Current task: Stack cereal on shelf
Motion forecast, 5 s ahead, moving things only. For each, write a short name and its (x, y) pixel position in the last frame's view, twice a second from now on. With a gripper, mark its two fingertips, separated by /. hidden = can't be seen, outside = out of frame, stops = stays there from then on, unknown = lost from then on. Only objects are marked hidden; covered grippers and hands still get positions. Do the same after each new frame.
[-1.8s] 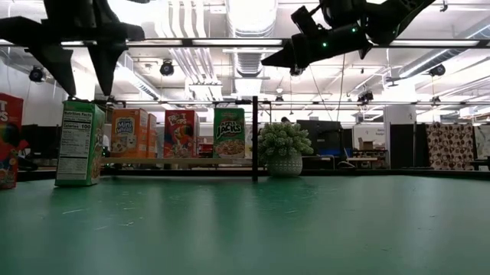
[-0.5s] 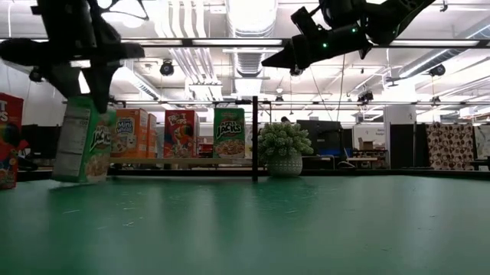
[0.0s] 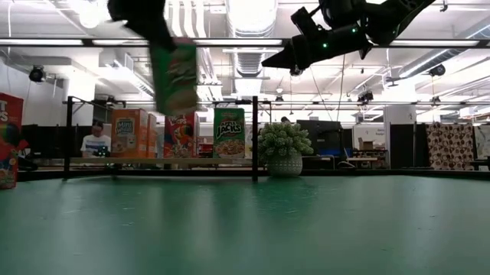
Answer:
green Apple Jacks cereal box: (175, 76) (224, 72) (217, 103) (220, 127) stops
robot's left gripper: (167, 50)/(173, 48) (213, 50)/(210, 50) (210, 81)/(207, 81) (215, 105)/(212, 105) (219, 104)/(217, 104) (220, 102)/(218, 103) (220, 102)/(218, 103) (220, 103)/(218, 103) (218, 100)/(216, 101) (199, 86)/(196, 85) (199, 113)/(199, 113)
robot's right gripper: (260, 63)/(260, 63) (266, 77)/(267, 77) (270, 77)/(270, 77) stops

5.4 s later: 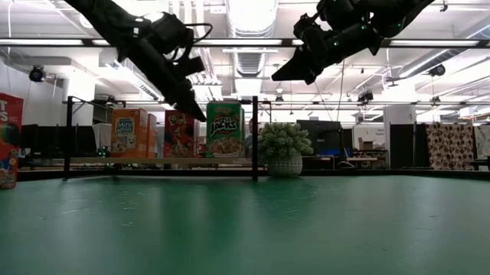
red Froot Loops cereal box: (181, 134) (181, 134) (179, 134) (189, 148) stops
robot's left gripper: (204, 119)/(204, 119) (206, 123)/(206, 123) (200, 129)/(200, 129) (183, 87)/(183, 87) outside outside outside stops
robot's right gripper: (271, 78)/(271, 78) (271, 79)/(271, 79) (272, 86)/(272, 86) (282, 81)/(282, 81) outside outside outside outside outside outside outside

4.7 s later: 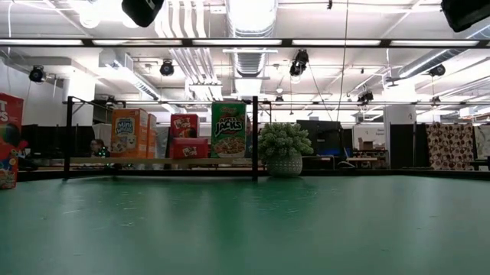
orange Mini Wheats cereal box: hidden hidden (398, 27) (283, 28) (191, 48) (160, 92) (148, 119) (140, 123) (132, 127) stops
robot's left gripper: outside outside outside outside outside outside outside outside outside (147, 17)/(147, 17) (117, 60)/(117, 60)
robot's right gripper: outside outside outside/(400, 19) outside (189, 17)/(194, 25) (159, 75)/(164, 76) (150, 103)/(156, 101) (145, 107)/(154, 104) (161, 84)/(168, 83) (197, 61)/(197, 67) (215, 67)/(214, 72)

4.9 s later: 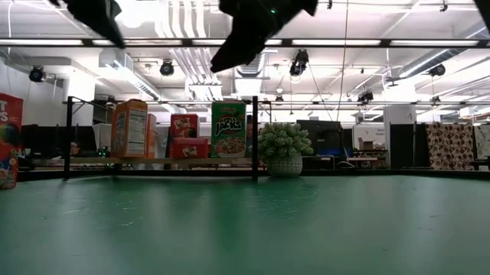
orange Mini Wheats cereal box: (129, 129) (129, 129) (129, 129) (129, 129) (128, 129) (128, 128) (114, 129) (111, 130) (114, 131) stops
robot's left gripper: (125, 49)/(125, 49) (121, 90)/(121, 90) (128, 87)/(128, 87) (137, 97)/(118, 97) (140, 108)/(121, 109) (135, 108)/(124, 108) (117, 108)/(109, 108) (120, 110)/(114, 111) (121, 111)/(114, 111) (126, 103)/(118, 103) (166, 85)/(165, 82)
robot's right gripper: (212, 65)/(211, 72) (225, 68)/(223, 73) (231, 78)/(228, 81) (232, 79)/(229, 82) (233, 80)/(230, 84) (233, 81)/(230, 84) (233, 81)/(230, 84) stops

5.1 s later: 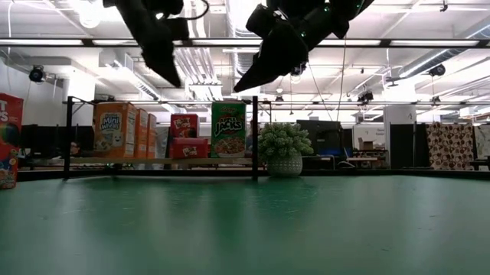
red Froot Loops cereal box: (189, 148) (189, 148) (189, 148) (169, 166) (162, 173) (175, 167) (233, 146) (255, 163) (269, 173) (269, 173) (282, 174)
robot's left gripper: (178, 87)/(178, 84) (188, 126)/(189, 127) (186, 138)/(187, 138) (164, 111)/(164, 111) (148, 116)/(148, 116) (143, 149)/(143, 149) (231, 73)/(231, 73) (212, 97)/(212, 97) (220, 131)/(220, 131) (224, 130)/(224, 130) (215, 94)/(215, 94)
robot's right gripper: (237, 86)/(234, 90) (237, 85)/(233, 89) (235, 83)/(232, 86) (245, 92)/(240, 97) (282, 126)/(271, 137) (300, 134)/(283, 140) (305, 132)/(287, 139) (341, 163)/(320, 166) (322, 143)/(317, 142) (298, 153)/(296, 153) (319, 159)/(319, 159)

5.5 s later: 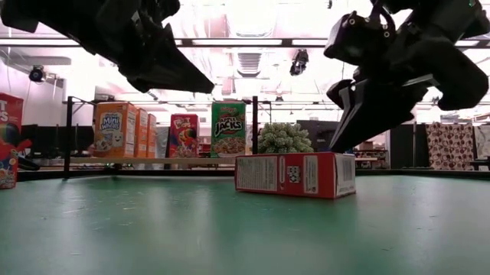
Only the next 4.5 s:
red Froot Loops cereal box: (296, 175) (300, 164) (304, 153) (267, 174) (267, 174) (265, 174) (280, 149) (286, 133) (281, 134) (277, 134)
robot's right gripper: (335, 155)/(335, 155) (344, 152)/(344, 152) (363, 164)/(363, 164) (360, 160)/(360, 160) (325, 144)/(325, 144) (303, 155)/(303, 155) (325, 171)/(325, 171) (326, 169)/(326, 169) (341, 174)/(341, 174) (380, 139)/(380, 139)

